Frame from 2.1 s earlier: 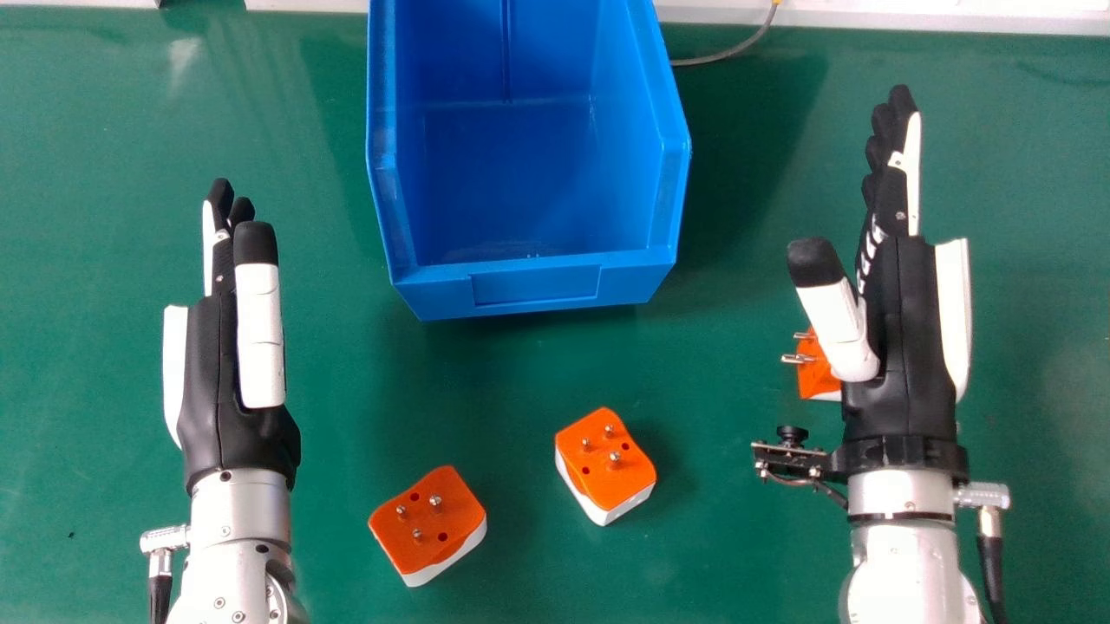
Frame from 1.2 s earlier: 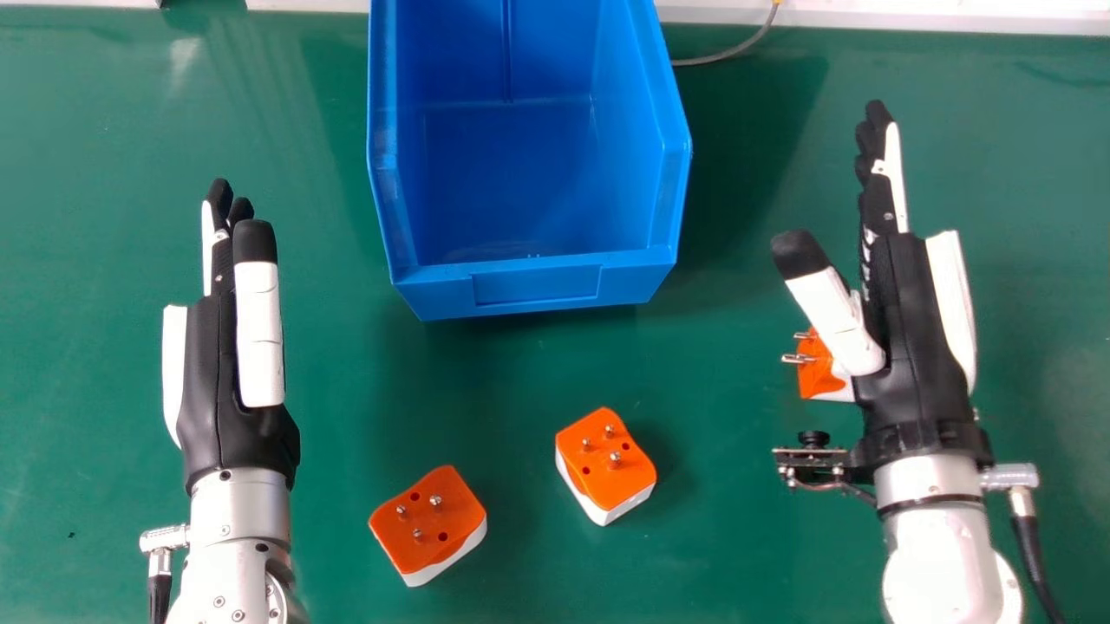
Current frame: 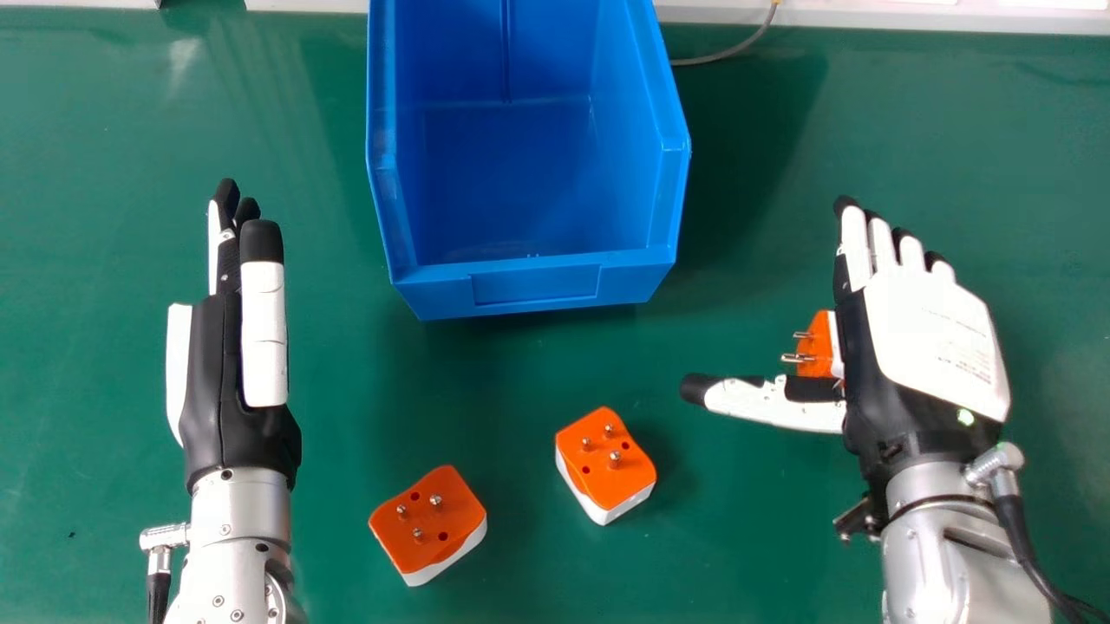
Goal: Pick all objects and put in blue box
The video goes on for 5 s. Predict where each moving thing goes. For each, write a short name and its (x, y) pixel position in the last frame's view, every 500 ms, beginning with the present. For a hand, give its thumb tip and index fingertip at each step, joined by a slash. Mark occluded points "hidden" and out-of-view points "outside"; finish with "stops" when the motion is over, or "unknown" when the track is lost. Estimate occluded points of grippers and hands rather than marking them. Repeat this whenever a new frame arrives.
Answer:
right robot hand: (687, 387)/(843, 201) (732, 443)/(823, 216) (791, 463)/(826, 221) (830, 471)/(824, 231) (830, 470)/(792, 240) (876, 441)/(835, 218) (879, 439)/(850, 220) (870, 472)/(830, 262) (860, 464)/(808, 255) (852, 455)/(794, 257) (844, 446)/(790, 272)

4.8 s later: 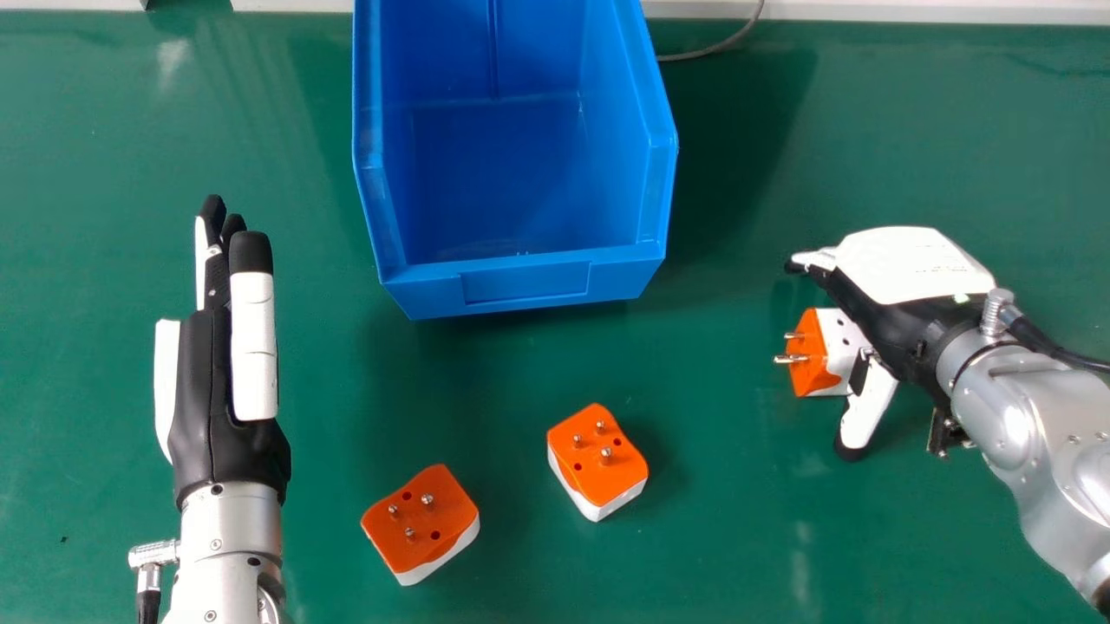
orange and white plug adapter: (839, 355) (839, 355) (833, 346) (827, 336) (825, 329) (820, 321) (815, 312) (813, 292) (813, 234) (808, 185) (791, 154)
right robot hand: (848, 451)/(789, 267) (838, 440)/(792, 279) (822, 413)/(791, 279) (804, 385)/(787, 272) (790, 365)/(784, 269) (780, 352)/(779, 264) (774, 343)/(774, 257) (771, 325)/(774, 239) (770, 272)/(778, 175) (759, 233)/(770, 122) (738, 209)/(750, 91)

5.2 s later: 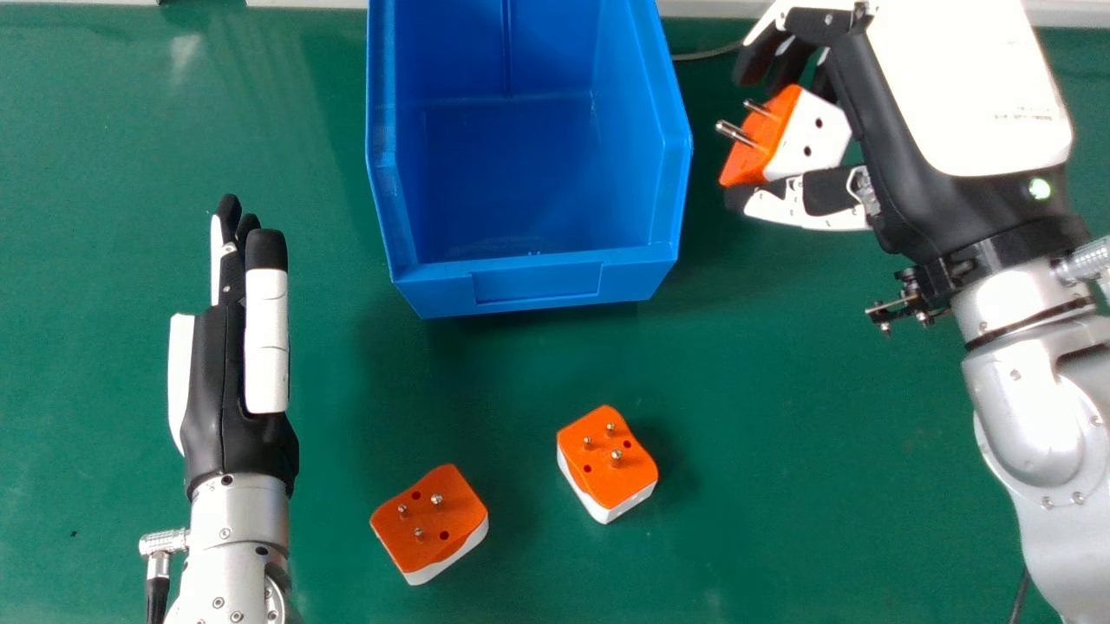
orange and white plug adapter: (784, 142) (739, 116) (695, 119) (652, 122) (595, 110) (530, 89) (549, 160) (541, 149) stops
left robot hand: (265, 234)/(248, 217) (267, 236)/(252, 218) (282, 236)/(263, 216) (296, 236)/(275, 214) (305, 238)/(280, 216) (310, 242)/(282, 219) stops
right robot hand: (730, 199)/(742, 78) (685, 180)/(694, 55) (642, 185)/(649, 63) (600, 190)/(604, 71) (549, 179)/(539, 67) (492, 157)/(460, 54) (532, 186)/(493, 110) (557, 217)/(510, 153) (517, 128)/(482, 38) (586, 192)/(590, 66) (634, 307)/(600, 162)

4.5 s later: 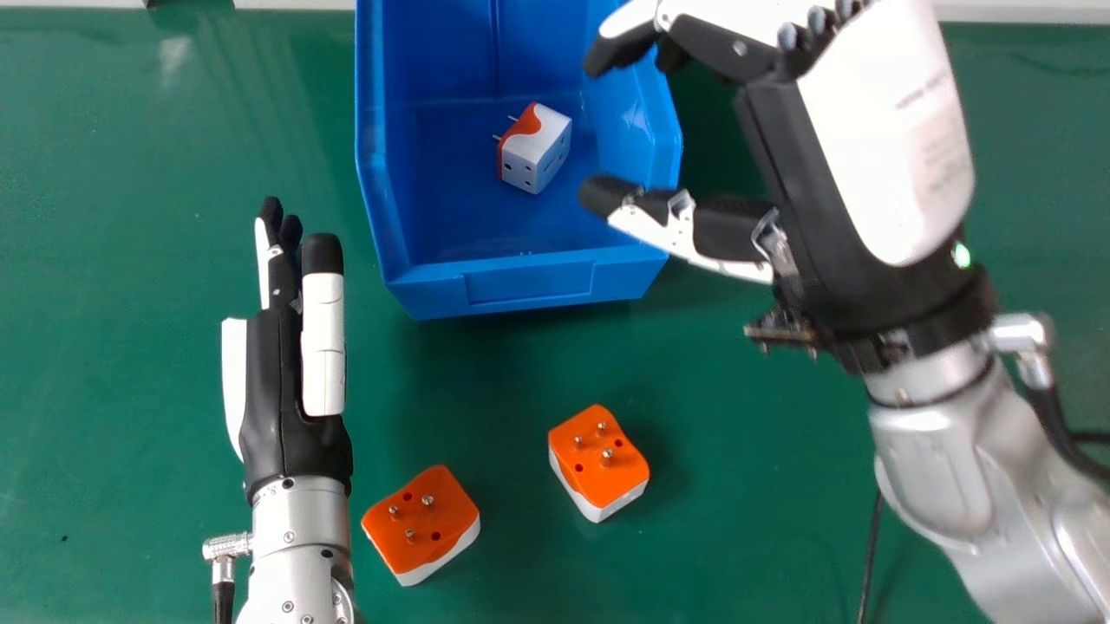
left robot hand: (321, 239)/(291, 218) (314, 237)/(287, 216) (307, 236)/(283, 213) (300, 234)/(279, 210) stops
right robot hand: (586, 192)/(590, 66) (634, 307)/(600, 162) (682, 422)/(610, 258) (730, 537)/(621, 354) (708, 558)/(567, 268) (668, 593)/(506, 292) (647, 621)/(464, 347) (650, 622)/(479, 383) (655, 611)/(499, 392) (659, 603)/(513, 393) (663, 596)/(525, 393)

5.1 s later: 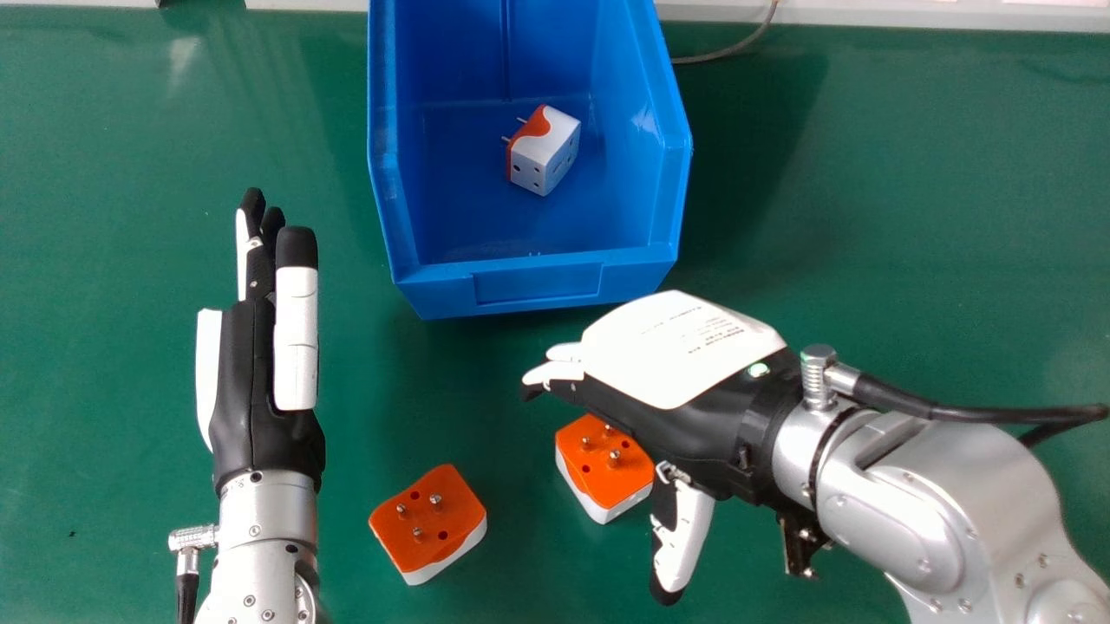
orange and white plug adapter: (605, 465) (605, 465) (605, 465) (605, 465) (605, 465) (605, 465) (605, 465) (605, 465) (615, 473) (627, 480) (625, 477)
right robot hand: (664, 595)/(527, 393) (659, 600)/(526, 407) (654, 605)/(525, 420) (646, 601)/(523, 429) (635, 584)/(522, 432) (613, 551)/(520, 423) (583, 506)/(517, 406) (570, 503)/(514, 413) (608, 536)/(555, 452) (649, 576)/(560, 448) (655, 603)/(527, 396)

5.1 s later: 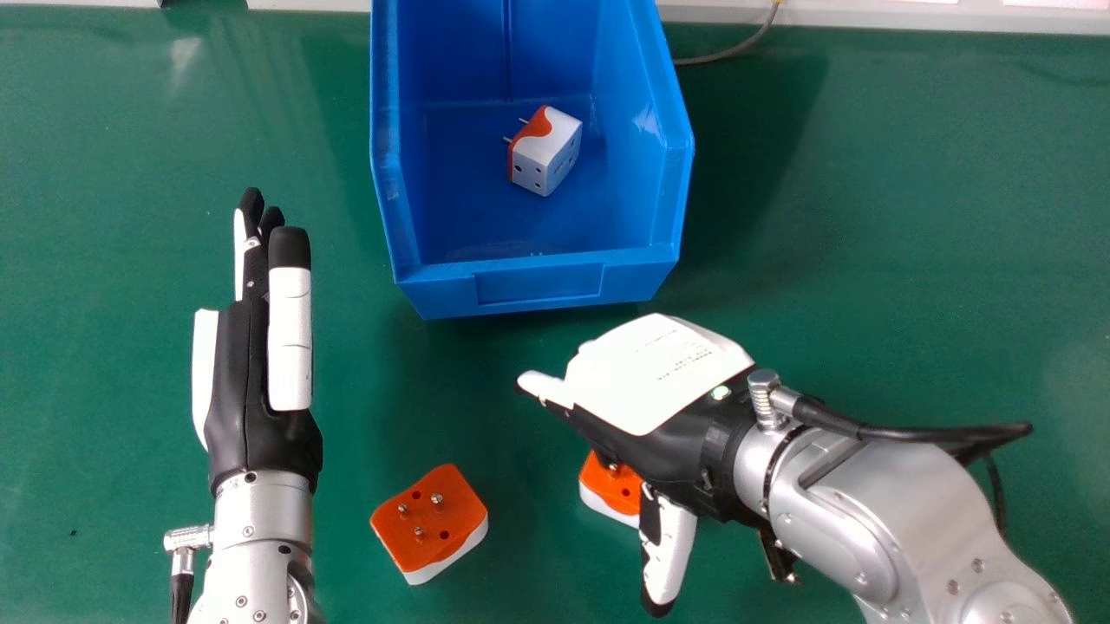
orange and white plug adapter: (624, 477) (612, 471) (612, 471) (612, 471) (612, 471) (612, 471) (609, 470) (604, 467) (598, 463) stops
right robot hand: (656, 608)/(520, 385) (666, 607)/(513, 361) (665, 596)/(521, 355) (664, 585)/(529, 349) (673, 571)/(532, 366) (679, 573)/(539, 399) (676, 569)/(538, 402) (668, 562)/(538, 403) (651, 547)/(555, 421) (636, 536)/(555, 419) (621, 526)/(555, 418)

